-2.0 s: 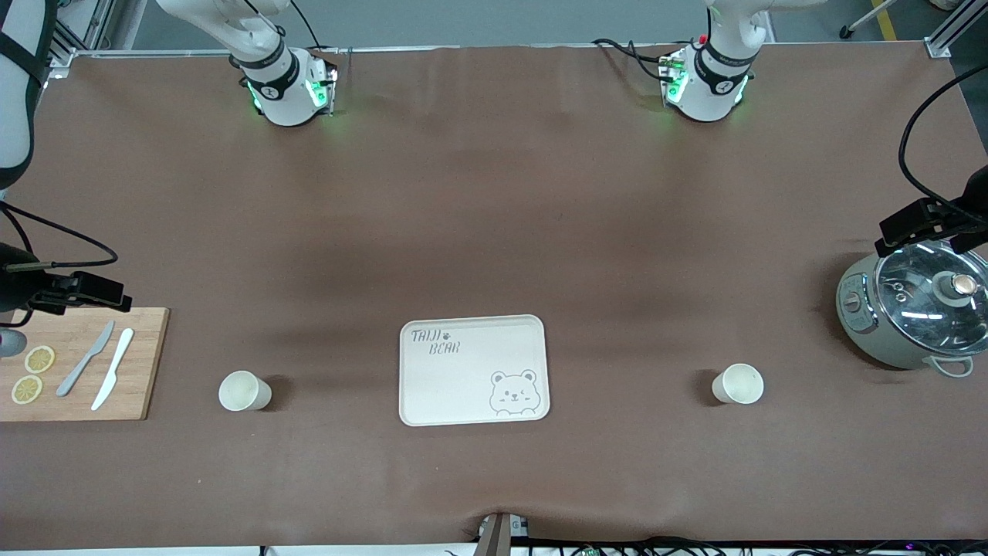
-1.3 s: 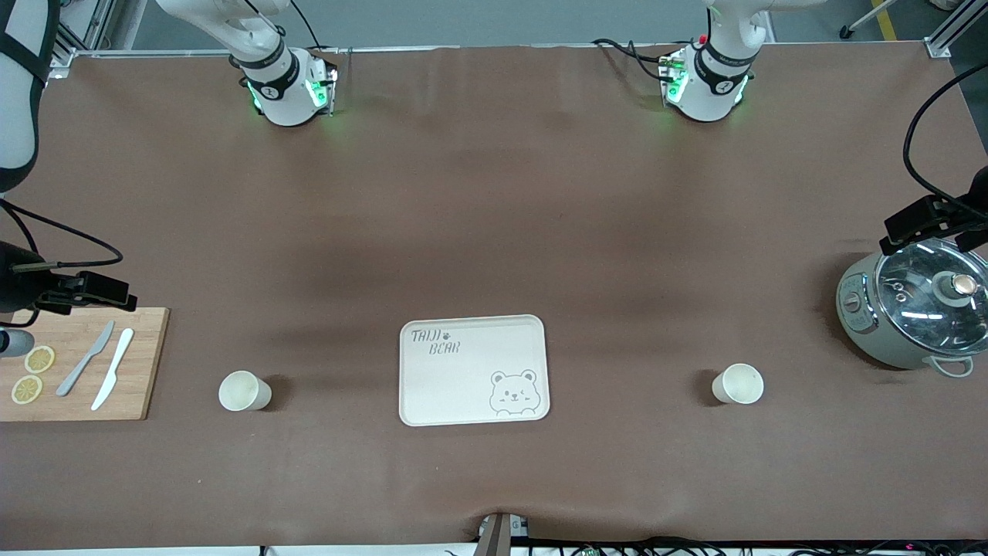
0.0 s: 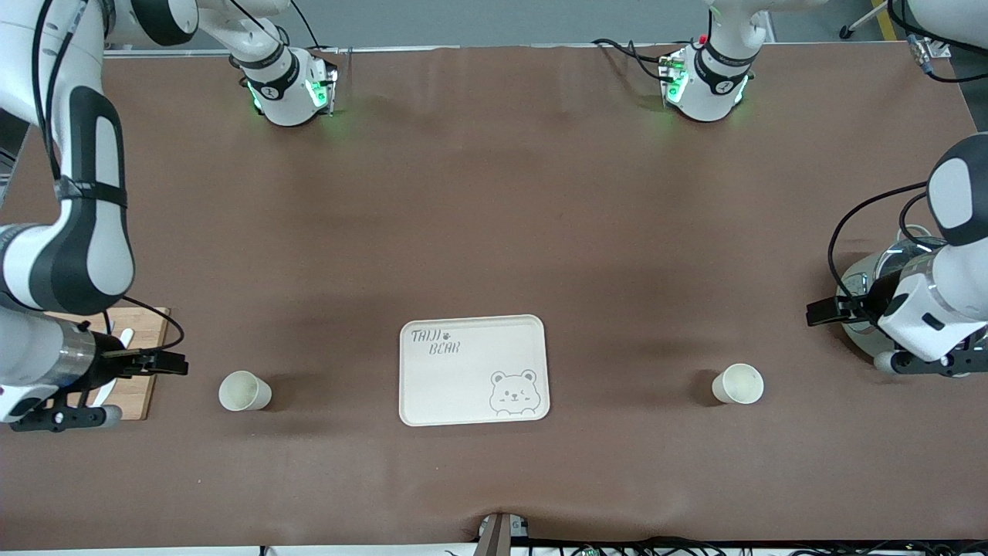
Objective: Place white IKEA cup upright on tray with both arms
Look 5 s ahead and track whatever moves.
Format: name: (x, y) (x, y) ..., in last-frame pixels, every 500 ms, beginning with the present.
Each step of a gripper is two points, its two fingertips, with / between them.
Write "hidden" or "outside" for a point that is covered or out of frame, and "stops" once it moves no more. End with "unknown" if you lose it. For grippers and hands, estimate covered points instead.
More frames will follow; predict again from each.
white cup: (245, 392) (245, 392) (245, 392) (245, 392) (245, 393) (245, 394) (244, 396) (259, 394) (300, 386) (341, 378) (378, 373)
white cup: (738, 385) (738, 385) (738, 385) (738, 385) (738, 386) (737, 390) (736, 394) (720, 393) (679, 382) (638, 371) (593, 362)
robot's left gripper: (811, 320)/(868, 318) (788, 345)/(840, 343) (767, 368)/(815, 366) (749, 385)/(794, 383) (742, 390)/(779, 388) (755, 390)/(759, 390) (749, 392)/(751, 392) (744, 399)/(746, 399) (707, 385)/(709, 385) (659, 371)/(661, 370) (605, 354)/(607, 353)
robot's right gripper: (133, 373)/(184, 369) (164, 389)/(211, 386) (184, 396)/(228, 393) (194, 399)/(237, 396) (201, 401)/(244, 399) (212, 401)/(246, 398) (232, 400)/(233, 400) (232, 400)/(233, 400) (249, 391)/(251, 391) (304, 381)/(306, 381) (379, 368)/(380, 368)

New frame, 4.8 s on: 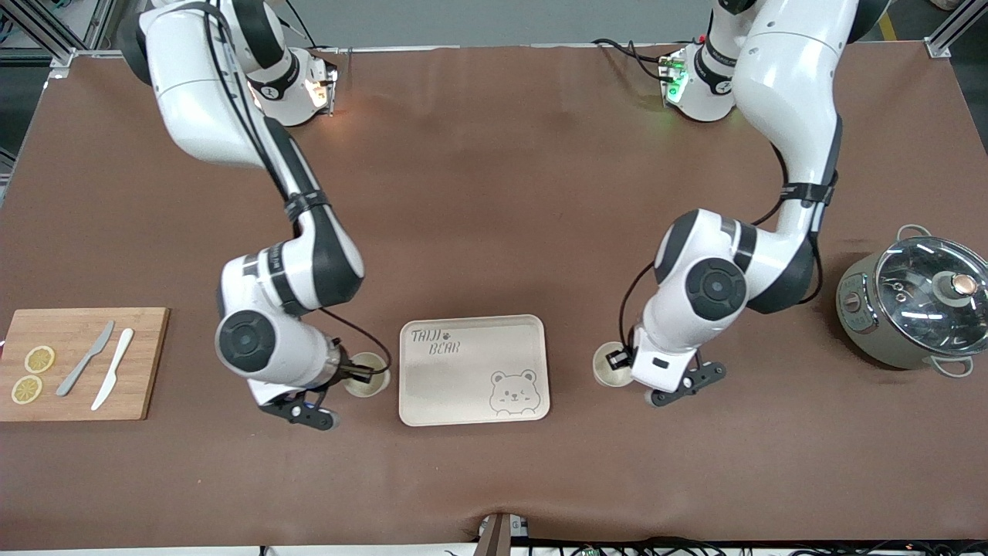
white cup: (366, 374) (397, 373) (421, 375) (427, 380) stops
white cup: (613, 365) (563, 359) (525, 354) (518, 352) stops
robot's left gripper: (626, 360)/(628, 359) (567, 351)/(569, 350) (534, 350)/(536, 349) (528, 344)/(529, 343) (520, 354)/(538, 341) (524, 367)/(560, 344) (581, 355)/(624, 334) (667, 334)/(715, 317) (754, 313)/(809, 305) (819, 297)/(880, 293) (858, 254)/(925, 252)
robot's right gripper: (355, 371)/(357, 371) (394, 368)/(396, 369) (410, 372)/(412, 373) (417, 377)/(418, 377) (417, 376)/(419, 377) (404, 373)/(427, 382) (384, 363)/(424, 378) (356, 338)/(400, 352) (230, 289)/(284, 296) (85, 261)/(148, 261) (68, 267)/(126, 264)

